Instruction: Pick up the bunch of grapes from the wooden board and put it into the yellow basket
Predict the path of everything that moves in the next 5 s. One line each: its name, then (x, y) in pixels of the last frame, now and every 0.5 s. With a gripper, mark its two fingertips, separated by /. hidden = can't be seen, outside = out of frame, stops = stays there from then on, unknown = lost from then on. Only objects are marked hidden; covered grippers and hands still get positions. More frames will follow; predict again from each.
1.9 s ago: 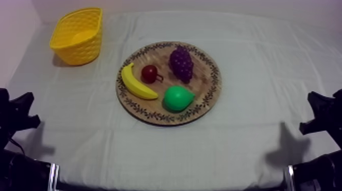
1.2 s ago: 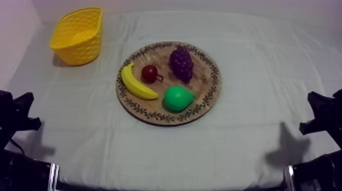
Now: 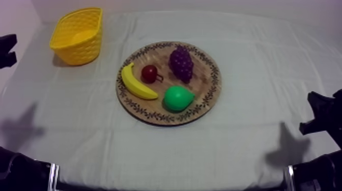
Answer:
robot's left gripper: (15, 41)/(15, 41) (24, 24)/(24, 24) (38, 7)/(38, 7) outside outside outside outside (183, 5)/(183, 5) (182, 10)/(182, 10) (176, 26)/(176, 26) (178, 20)/(178, 20)

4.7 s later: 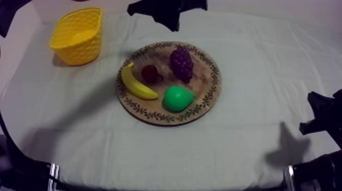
purple bunch of grapes: (181, 64) (181, 64) (181, 64) (181, 64) (181, 64) (181, 64) (181, 64) (181, 65) (181, 65) (179, 64) (176, 59)
robot's left gripper: (175, 30)/(175, 30) (177, 20)/(177, 20) (154, 27)/(187, 22) (151, 32)/(192, 29) (157, 47)/(194, 48) (160, 56)/(193, 58) (163, 54)/(196, 57) (166, 57)/(193, 59) (168, 64)/(190, 65) (167, 65)/(189, 66) (166, 62)/(187, 63)

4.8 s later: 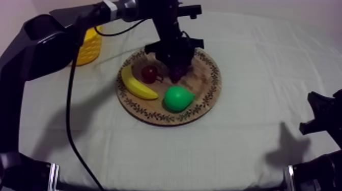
purple bunch of grapes: (178, 63) (173, 53) (169, 42) (157, 30) (114, 17) (75, 10) (59, 12) (67, 18) (82, 38) (78, 40) (78, 41)
robot's left gripper: (167, 64)/(188, 65) (162, 58)/(183, 59) (158, 47)/(181, 51) (142, 33)/(166, 43) (105, 32)/(126, 41) (60, 8)/(81, 7) (48, 15)/(68, 11) (65, 20)/(82, 16) (67, 28)/(88, 24) (66, 27)/(91, 23) (69, 26)/(88, 23)

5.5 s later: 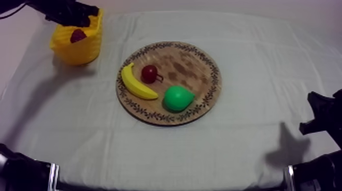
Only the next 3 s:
robot's left gripper: (86, 26)/(90, 26) (68, 33)/(69, 33) (39, 70)/(39, 70) (32, 90)/(32, 90) (31, 93)/(31, 93) stops

